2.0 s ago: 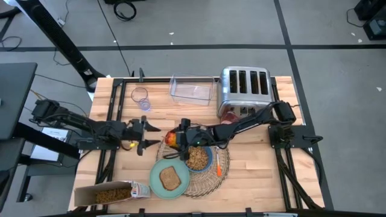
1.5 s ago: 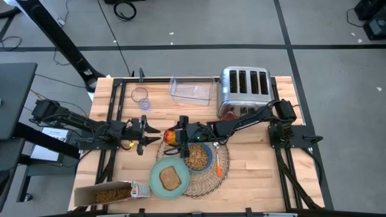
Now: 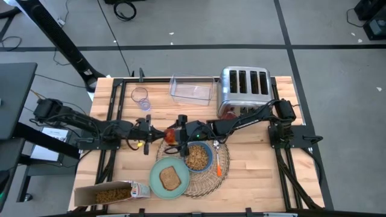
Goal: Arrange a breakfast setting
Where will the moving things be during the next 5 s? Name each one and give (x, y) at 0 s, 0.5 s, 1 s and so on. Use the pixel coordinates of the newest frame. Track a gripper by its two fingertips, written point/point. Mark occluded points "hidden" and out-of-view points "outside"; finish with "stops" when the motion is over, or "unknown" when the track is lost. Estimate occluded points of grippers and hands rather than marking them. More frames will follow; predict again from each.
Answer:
robot's left gripper: (167, 135)/(167, 135) (171, 133)/(171, 133) (177, 134)/(177, 135) (177, 134)/(177, 135) (178, 133)/(178, 135) (177, 131)/(178, 136) (183, 126)/(184, 134) (177, 119)/(177, 123) (164, 111)/(164, 113) (148, 106)/(148, 109) (146, 111)/(147, 113)
robot's right gripper: (167, 144)/(167, 128) (178, 136)/(178, 118) (190, 133)/(192, 113) (192, 137)/(193, 118) (193, 137)/(194, 117) (193, 137)/(194, 117) (194, 140)/(193, 122) (207, 123)/(207, 121) (210, 111)/(210, 109) (222, 115)/(222, 112) (236, 114)/(236, 111)

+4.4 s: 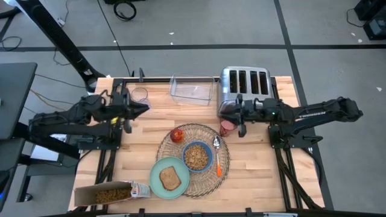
robot's left gripper: (151, 107)/(152, 109) (147, 111)/(147, 113) (146, 112)/(147, 113) (144, 114)/(145, 116) (148, 117)/(148, 119) (150, 119)/(150, 121) (150, 120)/(151, 122) (151, 126)/(151, 128) (152, 123)/(152, 125) stops
robot's right gripper: (219, 115)/(218, 112) (234, 113)/(234, 110) (240, 115)/(240, 112) (242, 118)/(242, 115) (245, 118)/(245, 115) (243, 120)/(242, 118) (241, 122)/(241, 119) stops

